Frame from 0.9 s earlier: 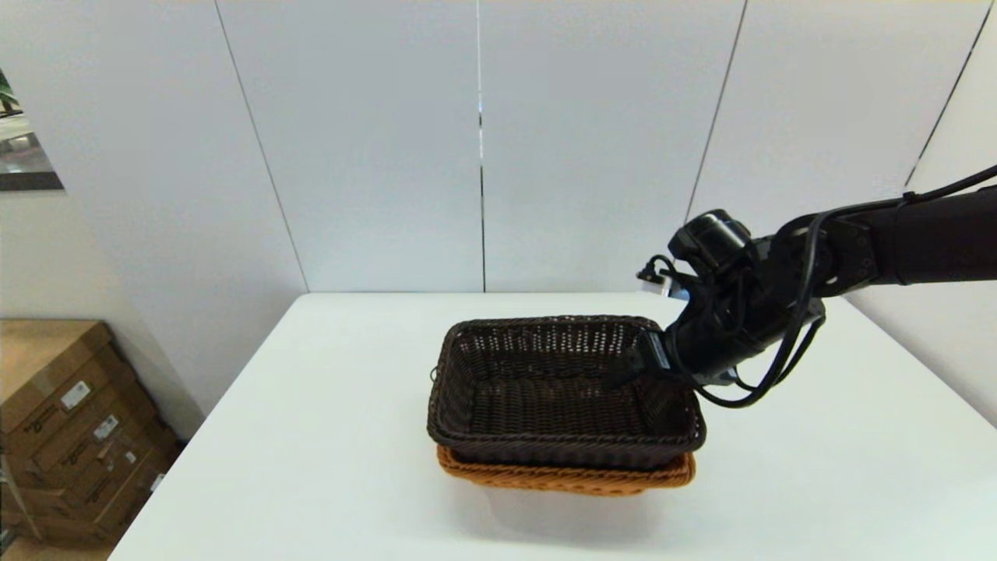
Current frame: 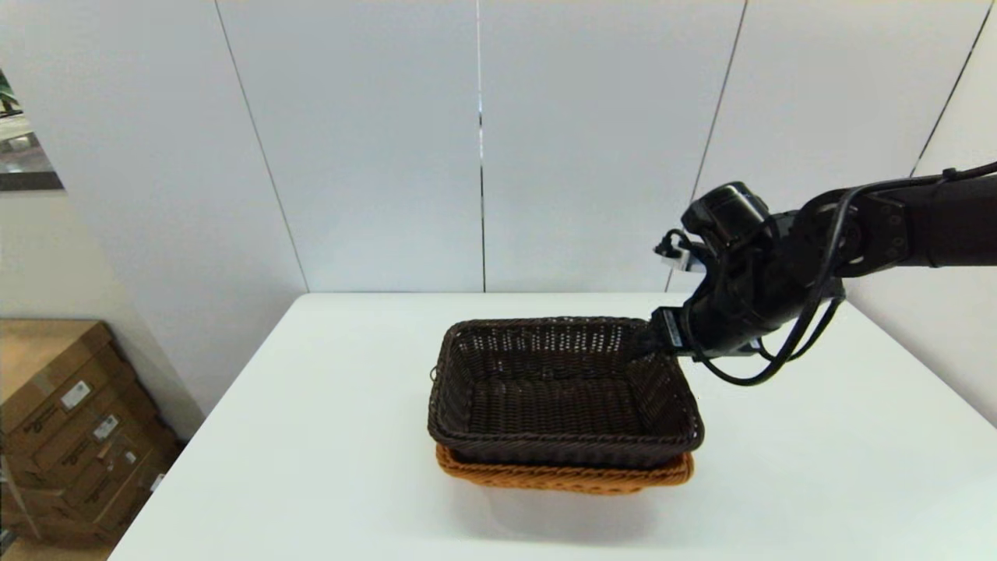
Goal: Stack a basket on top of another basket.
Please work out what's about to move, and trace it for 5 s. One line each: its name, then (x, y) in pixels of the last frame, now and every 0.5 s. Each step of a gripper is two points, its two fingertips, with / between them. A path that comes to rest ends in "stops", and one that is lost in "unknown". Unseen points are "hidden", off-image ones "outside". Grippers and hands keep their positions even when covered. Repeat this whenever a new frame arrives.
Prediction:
robot's right gripper: (626, 356)/(691, 356) (661, 327)/(729, 327) (744, 318)/(825, 317) (929, 454)/outside outside outside outside outside outside stops

